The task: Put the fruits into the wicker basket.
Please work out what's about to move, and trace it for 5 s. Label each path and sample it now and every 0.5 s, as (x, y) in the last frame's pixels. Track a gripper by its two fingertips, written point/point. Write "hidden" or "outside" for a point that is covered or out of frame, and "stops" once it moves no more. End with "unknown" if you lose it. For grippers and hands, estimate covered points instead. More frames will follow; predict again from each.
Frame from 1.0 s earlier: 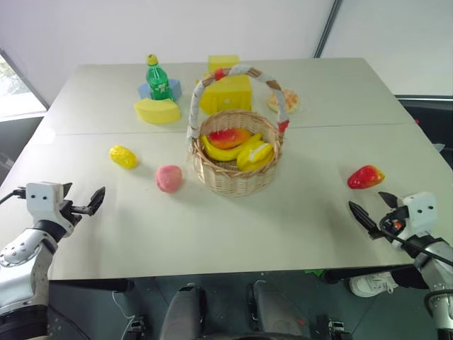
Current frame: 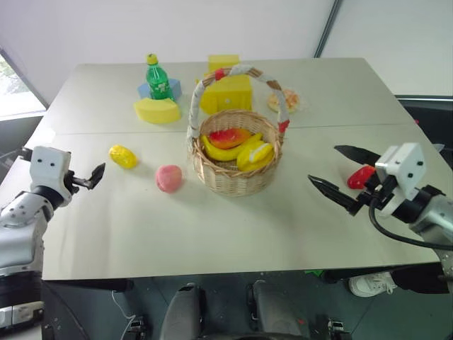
yellow lemon: (123, 157) (123, 157) (123, 157) (123, 157) hidden (139, 138) (230, 130) (210, 157) (212, 157) stops
pink peach: (169, 178) (169, 178) (169, 178) (169, 178) (169, 178) (175, 176) (169, 178) (169, 178) (169, 178) (171, 169) (187, 138)
left gripper: (69, 161)/(105, 163) (85, 153)/(117, 153) (100, 148)/(128, 145) (110, 151)/(136, 151) (114, 153)/(135, 157) (134, 137)/(156, 147) (221, 132)/(239, 144) (182, 128)/(203, 152) (150, 158)/(175, 171) (167, 160)/(184, 173) (184, 122)/(202, 142)
right gripper: (333, 147)/(307, 175) (293, 146)/(272, 179) (265, 150)/(247, 187) (252, 152)/(235, 189) (248, 153)/(231, 192) (253, 146)/(237, 184) (256, 145)/(238, 181) (263, 147)/(243, 181) (254, 143)/(235, 178) (251, 143)/(232, 179) (259, 144)/(240, 179)

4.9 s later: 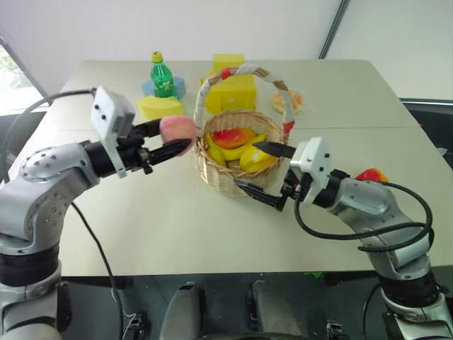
yellow lemon: (215, 157) (213, 157) hidden hidden hidden (210, 157) (211, 156) (214, 156) (208, 156) (237, 150) (287, 139)
pink peach: (178, 134) (227, 155) (231, 169) (231, 171) (231, 171) (229, 171) (232, 171) (233, 171) (228, 171) hidden hidden
red and yellow wax apple: (370, 179) (367, 177) (365, 177) (366, 177) (365, 178) (357, 160) (258, 143) (237, 145) (231, 147) (261, 142) (312, 134)
wicker basket: (241, 144) (238, 144) (235, 144) (236, 144) (236, 144) (234, 143) (237, 143) (239, 143) (233, 143) (264, 138) (314, 130)
yellow banana: (233, 151) (229, 151) (229, 151) (229, 151) (229, 151) (226, 151) (228, 151) (231, 151) (226, 151) (254, 146) (302, 138)
red-orange mango: (234, 138) (231, 138) (230, 138) (230, 138) (230, 138) (228, 138) (230, 138) (232, 138) (227, 138) (259, 134) (310, 128)
yellow starfruit: (258, 157) (257, 157) (255, 155) (255, 155) (256, 155) (253, 155) (256, 155) (258, 155) (253, 155) (280, 152) (325, 147)
left gripper: (175, 121)/(193, 140) (221, 125)/(241, 148) (241, 136)/(259, 165) (248, 144)/(265, 176) (253, 147)/(270, 181) (227, 142)/(246, 173) (196, 144)/(215, 172) (194, 144)/(214, 172) (203, 145)/(223, 173) (209, 145)/(229, 173) (212, 144)/(232, 171)
right gripper: (252, 144)/(234, 180) (285, 146)/(264, 177) (375, 157)/(346, 166) (388, 163)/(359, 167) (376, 169)/(353, 174) (366, 154)/(343, 157) (268, 132)/(246, 148) (248, 120)/(226, 152) (287, 117)/(260, 136) (314, 118)/(290, 128) (356, 123)/(337, 128)

